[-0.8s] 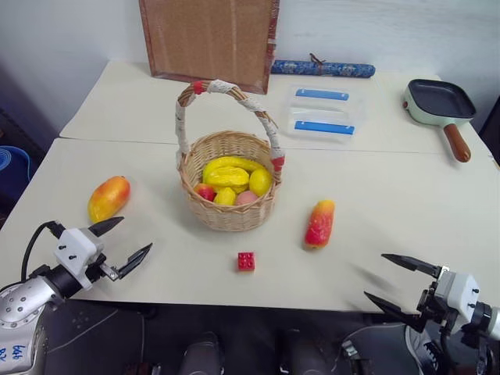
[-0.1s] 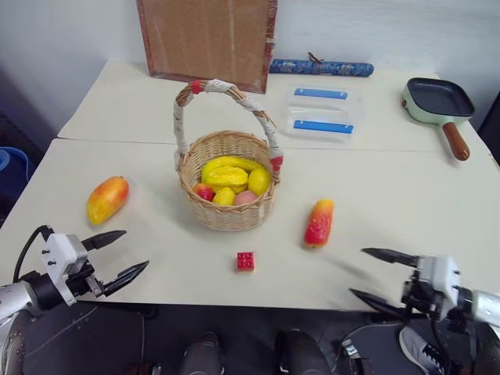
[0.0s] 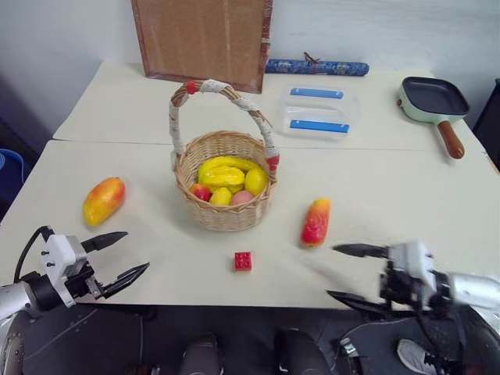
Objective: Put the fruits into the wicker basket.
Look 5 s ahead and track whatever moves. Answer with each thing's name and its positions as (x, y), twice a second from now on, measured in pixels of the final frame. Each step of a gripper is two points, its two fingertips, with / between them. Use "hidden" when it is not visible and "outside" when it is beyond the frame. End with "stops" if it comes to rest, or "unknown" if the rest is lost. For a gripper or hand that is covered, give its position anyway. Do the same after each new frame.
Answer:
red and yellow toy brick: (243, 262) (262, 259) (281, 256) (365, 235) (427, 227) hidden hidden (432, 232) (431, 232) (430, 230) (426, 228)
yellow-orange mango: (104, 202) (107, 199) (110, 197) (106, 199) (101, 202) (102, 202) (103, 201) (112, 193) (147, 176) (199, 181) (215, 184)
left gripper: (128, 233)/(150, 262) (160, 231)/(176, 268) (191, 230)/(202, 274) (206, 220)/(217, 266) (185, 213)/(202, 253) (138, 206)/(160, 231) (90, 198)/(118, 210) (97, 193)/(119, 202) (134, 173)/(149, 192) (167, 158)/(179, 189) (151, 177)/(162, 215)
right gripper: (331, 248)/(326, 292) (309, 246)/(304, 280) (286, 244)/(282, 269) (369, 218)/(353, 238) (430, 189)/(402, 213) (379, 199)/(359, 237) (327, 208)/(317, 260) (308, 210)/(300, 266) (326, 222)/(313, 271) (349, 241)/(331, 286) (375, 240)/(350, 272)

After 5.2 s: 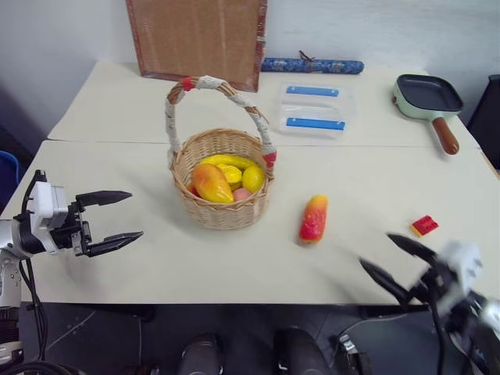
red and yellow toy brick: (424, 227) hidden (421, 225) (418, 222) (414, 220) (422, 224) (413, 220) (418, 220) stops
yellow-orange mango: (212, 184) (210, 185) (208, 186) (207, 186) (206, 186) (213, 186) (206, 187) (209, 187) (212, 194) (304, 148) (344, 154)
red and yellow oblong fruit: (313, 220) (314, 222) (316, 230) hidden hidden (234, 158) (227, 160) (229, 159) (241, 169) (341, 149) (373, 169)
wicker basket: (221, 163) (218, 163) (217, 163) (212, 163) (208, 163) (217, 163) (208, 165) (210, 164) (220, 170) (331, 132) (369, 151)
left gripper: (132, 195)/(144, 233) (161, 205)/(167, 251) (158, 202)/(167, 249) (151, 198)/(165, 241) (145, 193)/(162, 234) (149, 191)/(166, 232) (134, 185)/(152, 223) (141, 181)/(159, 220) (153, 186)/(168, 223) (172, 177)/(182, 214) (180, 173)/(187, 212)
right gripper: (386, 234)/(359, 259) (315, 211)/(302, 205) (303, 213)/(288, 221) (261, 186)/(242, 200) (219, 159)/(195, 178) (227, 168)/(222, 220) (335, 162)/(321, 196) (238, 145)/(237, 175) (255, 159)/(252, 166) (362, 135)/(354, 142) (395, 159)/(379, 164)

